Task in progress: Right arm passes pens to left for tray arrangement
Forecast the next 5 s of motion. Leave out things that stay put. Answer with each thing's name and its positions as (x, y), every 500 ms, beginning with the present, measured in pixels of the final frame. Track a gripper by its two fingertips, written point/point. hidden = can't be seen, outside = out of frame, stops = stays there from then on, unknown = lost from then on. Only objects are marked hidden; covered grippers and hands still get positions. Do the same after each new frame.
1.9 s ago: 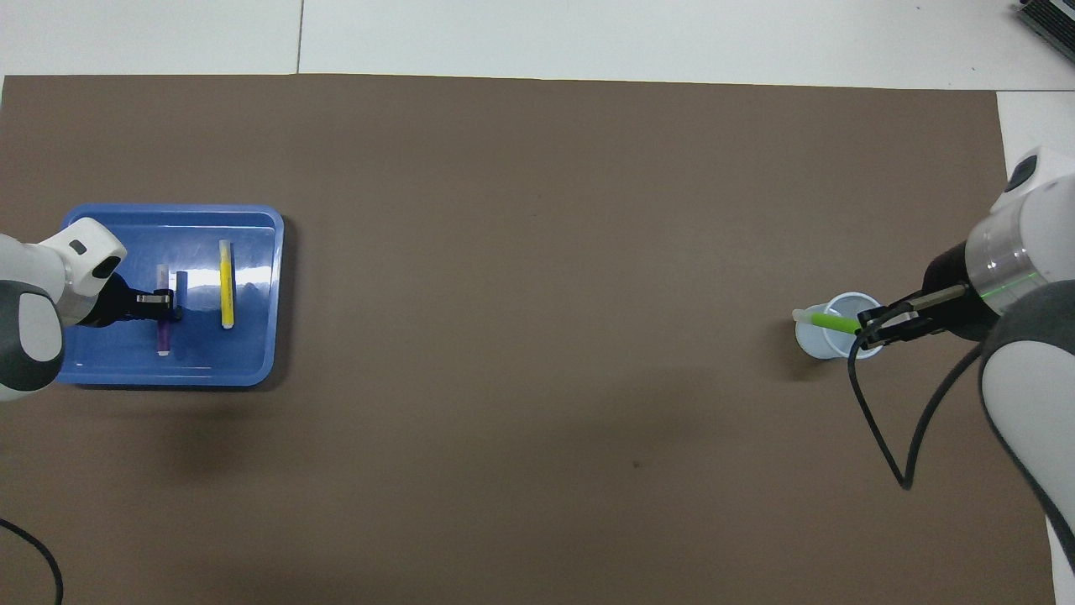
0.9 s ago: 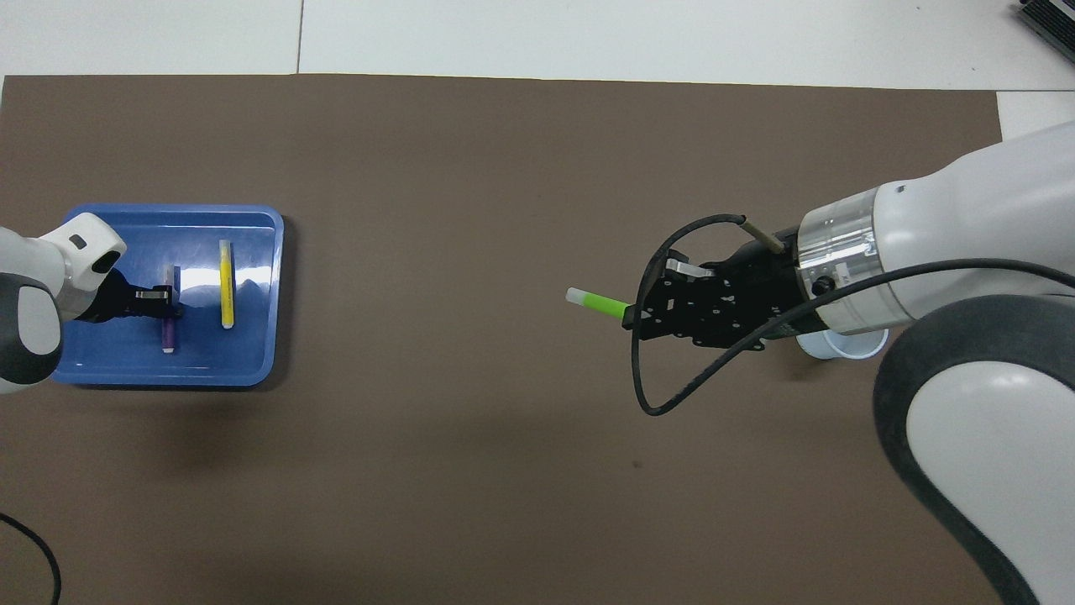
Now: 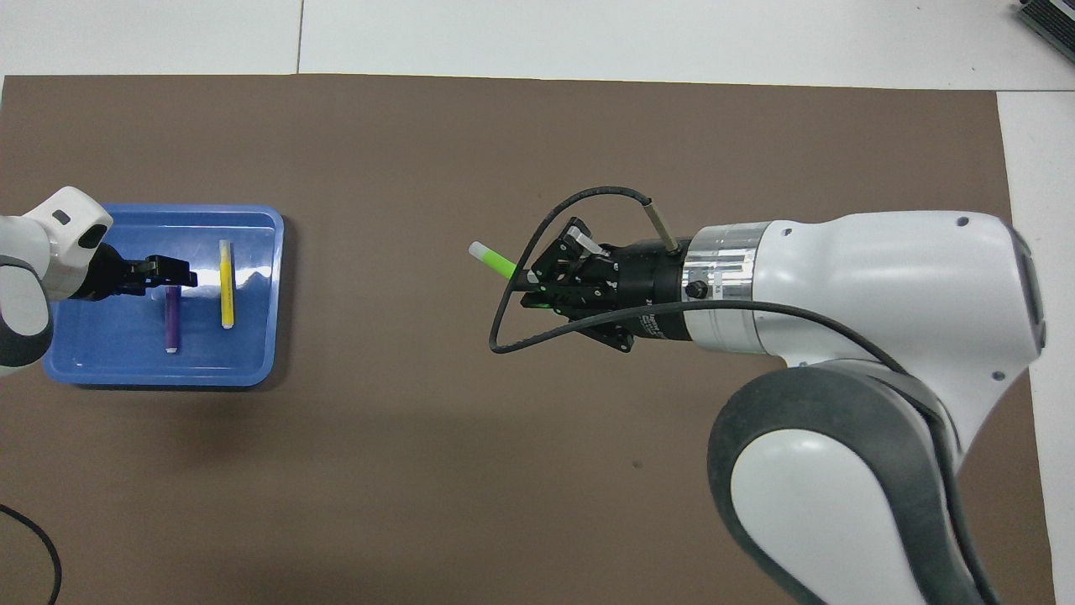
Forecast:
green pen: (507, 271) (490, 275) (490, 279) (490, 279) (491, 278) (499, 266) (470, 275) (472, 268) (472, 262) (468, 262) (457, 270)
robot's left gripper: (189, 279)/(141, 288) (225, 229)/(183, 253) (283, 179)/(259, 224) (312, 134)/(309, 196) (365, 157)/(359, 227) (424, 174)/(415, 246) (489, 210)/(477, 272) (481, 215)/(474, 256) (474, 227)/(472, 242) (472, 228)/(469, 242) (461, 230)/(457, 244)
robot's right gripper: (529, 297)/(520, 285) (504, 301)/(496, 288) (506, 304)/(498, 292) (507, 305)/(498, 293) (507, 306)/(499, 293) (513, 291)/(505, 279) (486, 304)/(478, 291) (488, 298)/(480, 286) (485, 297)/(476, 284) (483, 300)/(474, 287) (538, 344)/(488, 290)

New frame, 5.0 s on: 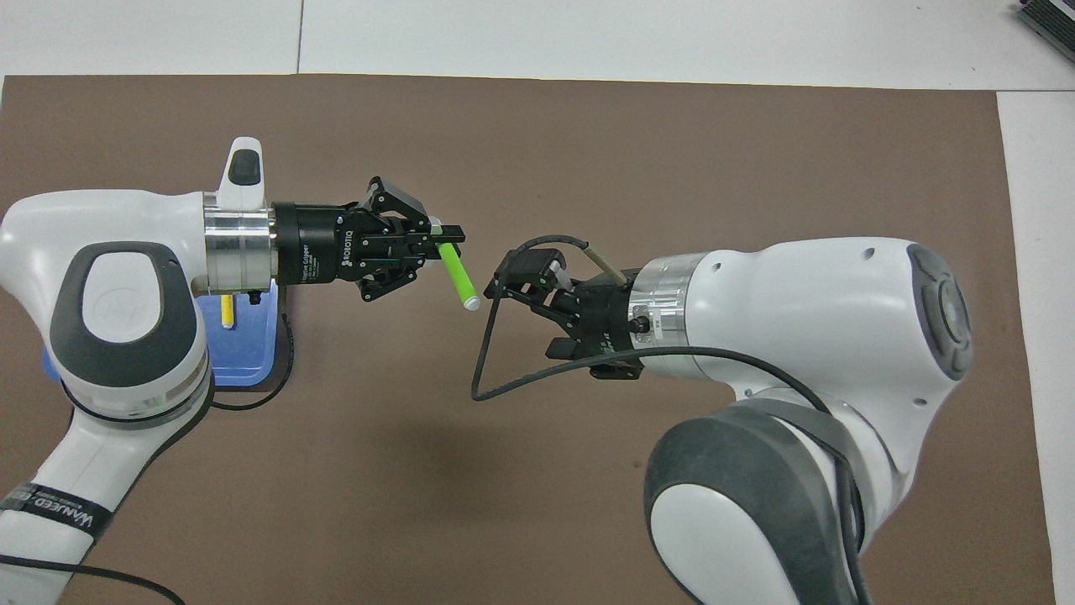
green pen: (457, 271) (404, 288) (329, 322) (251, 338) (183, 342) (133, 340) (99, 336) (88, 328) (91, 321) (98, 313) (103, 307)
robot's left gripper: (459, 231)/(456, 244) (404, 259)/(398, 269) (344, 291)/(336, 297) (277, 304)/(266, 306) (201, 313)/(190, 313) (145, 314)/(133, 312) (115, 311)/(103, 310) (109, 299)/(97, 299) (103, 293)/(91, 293) (108, 287)/(97, 287) (115, 281)/(104, 282)
robot's right gripper: (544, 345)/(492, 291) (672, 329)/(605, 304) (790, 307)/(716, 309) (876, 322)/(792, 334) (950, 375)/(853, 392) (931, 328)/(841, 342) (942, 295)/(853, 306) (940, 303)/(852, 314) (971, 287)/(879, 298) (1006, 329)/(913, 338) (1008, 329)/(915, 338)

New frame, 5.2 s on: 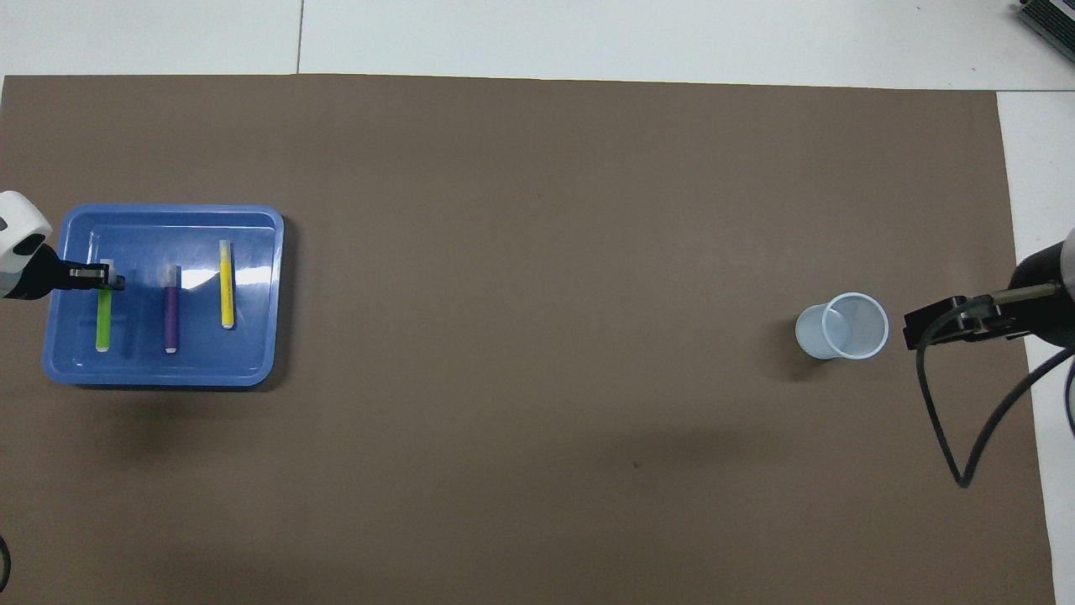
robot's left gripper: (117, 281)/(106, 281) (119, 281)/(108, 281) (116, 282)/(105, 283) (118, 281)/(100, 282) (125, 280)/(85, 281) (117, 272)/(71, 274) (98, 253)/(38, 254) (83, 217)/(13, 218) (115, 197)/(38, 200) (136, 207)/(50, 208) (171, 212)/(77, 209)
robot's right gripper: (1008, 329)/(915, 338) (1027, 330)/(933, 336) (1058, 324)/(964, 325) (1052, 323)/(957, 325) (1026, 304)/(933, 310) (1025, 303)/(934, 307) (1038, 304)/(945, 308) (1064, 306)/(967, 310) (1030, 316)/(939, 319) (1015, 314)/(928, 316) (1032, 309)/(942, 310)

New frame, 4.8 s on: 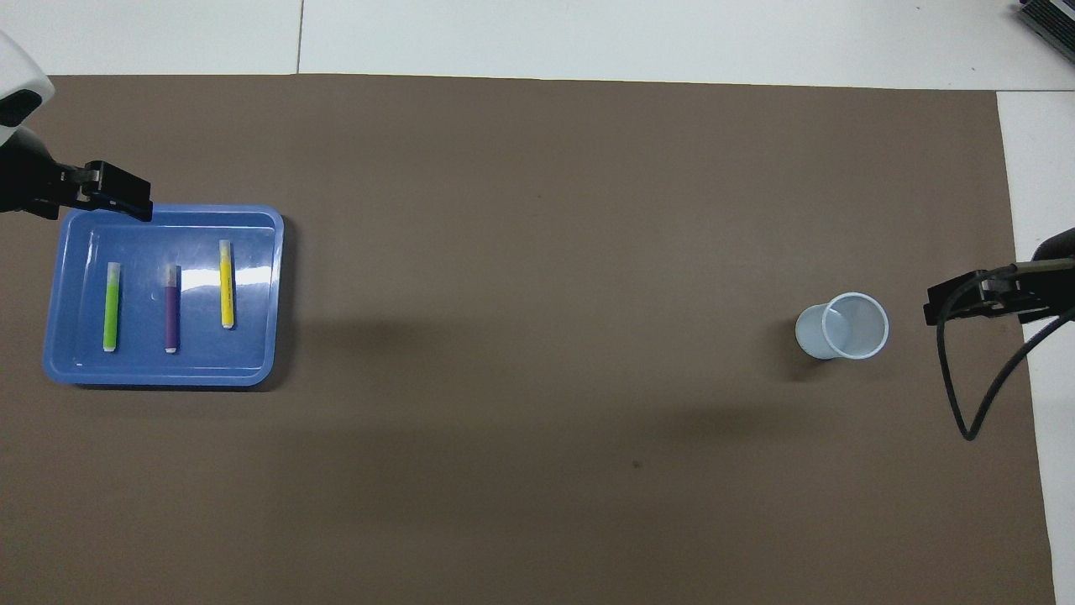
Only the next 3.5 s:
robot's left gripper: (152, 212)/(62, 209) (145, 212)/(46, 212) (89, 217)/outside (88, 233)/outside (93, 247)/outside (95, 244)/outside stops
robot's right gripper: (1026, 312)/(937, 313) (1045, 308)/(952, 309) (1055, 311)/(960, 313) (1037, 312)/(946, 313) (1036, 311)/(944, 313) (1028, 311)/(936, 314) (1023, 310)/(932, 314) (1042, 312)/(951, 313)

